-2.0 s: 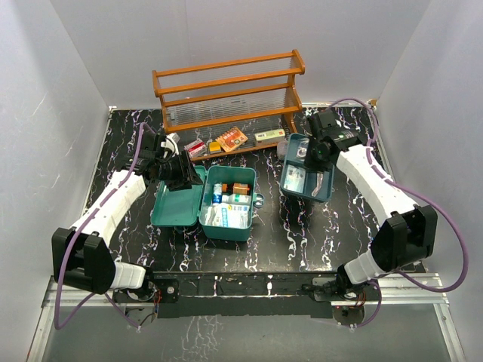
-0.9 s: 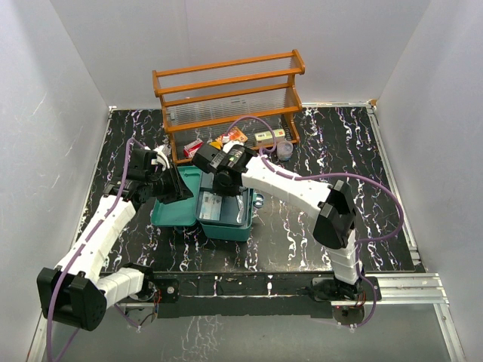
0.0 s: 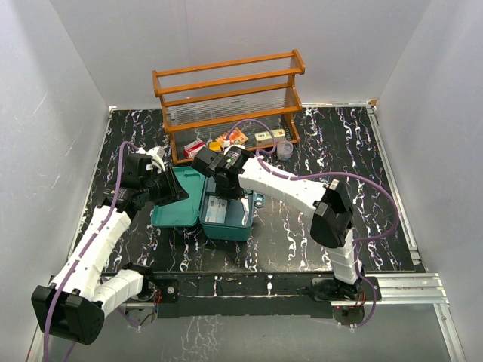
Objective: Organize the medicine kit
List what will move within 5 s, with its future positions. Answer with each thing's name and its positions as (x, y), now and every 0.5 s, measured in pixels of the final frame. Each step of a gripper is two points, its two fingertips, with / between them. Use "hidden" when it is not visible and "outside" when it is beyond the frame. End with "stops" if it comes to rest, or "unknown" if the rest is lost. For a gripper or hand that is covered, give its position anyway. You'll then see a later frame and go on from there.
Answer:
teal medicine box with hinged lid: (206, 202) (206, 202) (206, 202) (206, 202) (206, 202) (206, 202) (207, 201) (211, 195) (215, 192) (227, 194) (234, 196)
robot's left gripper: (182, 197)/(188, 195) (182, 197)/(188, 195) (181, 199)/(188, 197) (169, 187)/(183, 183) (145, 190)/(163, 177) (152, 199)/(167, 182) (164, 197)/(174, 180) (162, 179)/(171, 164) (169, 168)/(175, 155) (194, 154)/(201, 142) (218, 161)/(225, 150)
robot's right gripper: (230, 198)/(232, 198) (230, 198)/(232, 198) (228, 199)/(233, 199) (224, 181)/(238, 182) (253, 161)/(267, 163) (260, 158)/(273, 159) (261, 161)/(273, 162) (264, 162)/(276, 163) (266, 164)/(278, 165) (270, 161)/(282, 163) (280, 155)/(292, 158)

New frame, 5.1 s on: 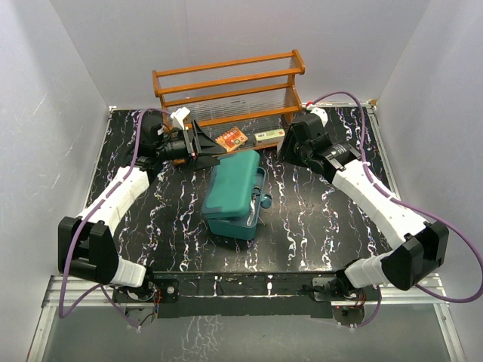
robot's left gripper: (220, 161)/(226, 150) (210, 157)/(223, 148) (210, 179)/(220, 172) (210, 181)/(218, 177) (205, 184)/(219, 176) (206, 189)/(220, 179) (208, 192)/(222, 181) stops
robot's right gripper: (280, 153)/(292, 157) (262, 159)/(275, 161) (258, 174)/(265, 175) (254, 171)/(259, 172) (257, 173)/(278, 181) (252, 185)/(270, 195) (249, 186)/(263, 196) (251, 188)/(262, 195) (254, 186)/(263, 191) (256, 186)/(261, 189) (252, 186)/(262, 192)

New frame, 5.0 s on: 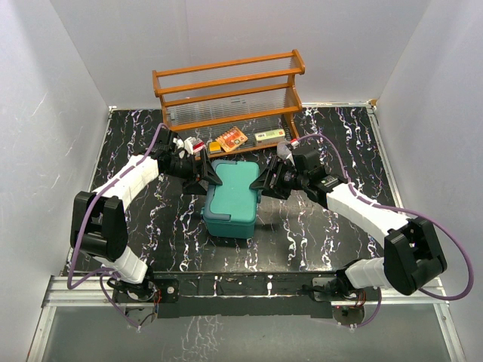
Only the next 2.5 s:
teal medicine box with hinged lid: (232, 199) (229, 198) (226, 193) (224, 186) stops
robot's left gripper: (207, 193)/(222, 184) (208, 192)/(221, 183) (204, 186)/(217, 178) (207, 171)/(221, 165) (173, 160)/(199, 154) (122, 175)/(152, 170)
robot's right gripper: (251, 186)/(261, 192) (246, 186)/(257, 193) (243, 181)/(252, 188) (242, 180)/(252, 190) (268, 174)/(289, 181) (309, 165)/(339, 169)

